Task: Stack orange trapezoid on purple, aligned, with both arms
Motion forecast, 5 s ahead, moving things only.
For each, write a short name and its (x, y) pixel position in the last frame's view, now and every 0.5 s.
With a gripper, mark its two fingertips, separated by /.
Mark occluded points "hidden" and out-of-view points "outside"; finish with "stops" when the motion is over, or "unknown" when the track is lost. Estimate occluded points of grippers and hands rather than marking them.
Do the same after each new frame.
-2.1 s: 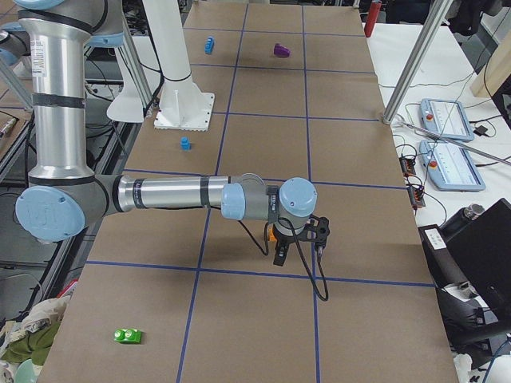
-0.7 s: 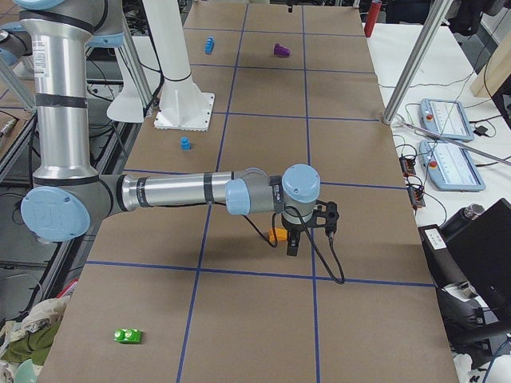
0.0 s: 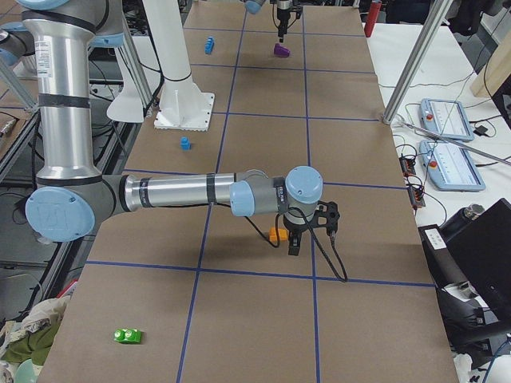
purple trapezoid block: (281, 51) (281, 51) (281, 51) (281, 51) (282, 51) (286, 47) (292, 64) (299, 87) (300, 101) (298, 109) (296, 113)
robot's left gripper: (283, 38)/(279, 46) (279, 45)/(275, 53) (279, 46)/(275, 54) (278, 49)/(275, 55) (276, 52)/(274, 57) (279, 50)/(277, 53) (288, 57)/(286, 60) (294, 87)/(291, 91) (295, 106)/(291, 109) (293, 110)/(289, 113) (289, 113)/(285, 116)

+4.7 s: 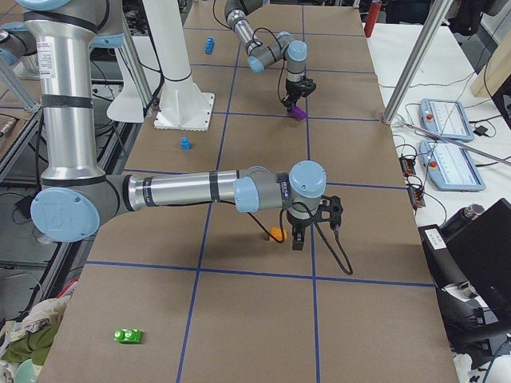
orange trapezoid block: (278, 235) (278, 235) (278, 235) (278, 235) (278, 235) (278, 235) (278, 235) (278, 235) (278, 235) (299, 201) (314, 160)
robot's left gripper: (291, 111)/(288, 114) (289, 113)/(284, 117) (296, 107)/(285, 116) (311, 85)/(301, 94) (312, 68)/(303, 77) (311, 67)/(303, 76) (310, 67)/(302, 77) (310, 67)/(302, 77) (310, 67)/(301, 77) (312, 63)/(303, 72) (320, 43)/(311, 52)
robot's right gripper: (298, 218)/(297, 244) (298, 218)/(297, 244) (298, 216)/(297, 243) (292, 214)/(292, 238) (281, 216)/(280, 238) (277, 221)/(278, 242) (277, 223)/(278, 244) (275, 226)/(276, 244) (274, 229)/(275, 239) (287, 212)/(288, 220) (316, 152)/(315, 159)

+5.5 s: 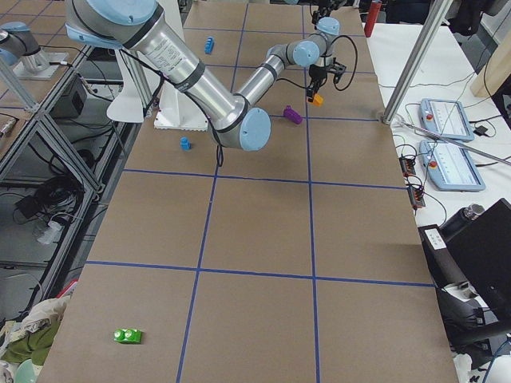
orange trapezoid block: (315, 99) (299, 98) (295, 101) (292, 104) (291, 105) stops
robot's left gripper: (324, 24)/(314, 33) (317, 17)/(309, 24) stops
robot's right gripper: (312, 98)/(309, 103) (297, 97)/(293, 100) (293, 102)/(288, 105) (291, 105)/(286, 108) (291, 105)/(286, 108) (291, 105)/(286, 107) (291, 104)/(286, 107) (291, 106)/(286, 109) (290, 108)/(285, 110) (290, 108)/(285, 111) (297, 97)/(285, 105)

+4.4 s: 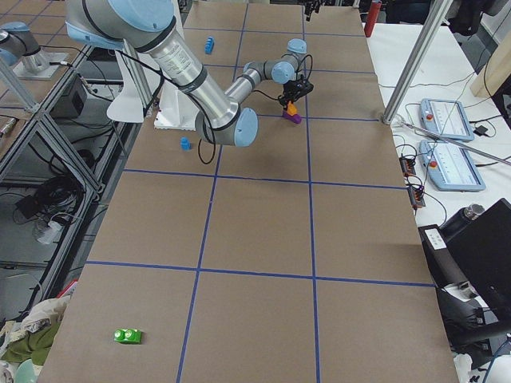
robot's left gripper: (314, 17)/(305, 24) (314, 17)/(306, 25) (314, 17)/(306, 24) (311, 2)/(304, 10) outside outside/(286, 1) stops
robot's right gripper: (290, 108)/(285, 111) (296, 99)/(285, 107) (302, 84)/(289, 93) (307, 118)/(301, 132) (299, 182)/(300, 204) (287, 220)/(285, 245) (285, 228)/(281, 255) (281, 235)/(278, 262) stops

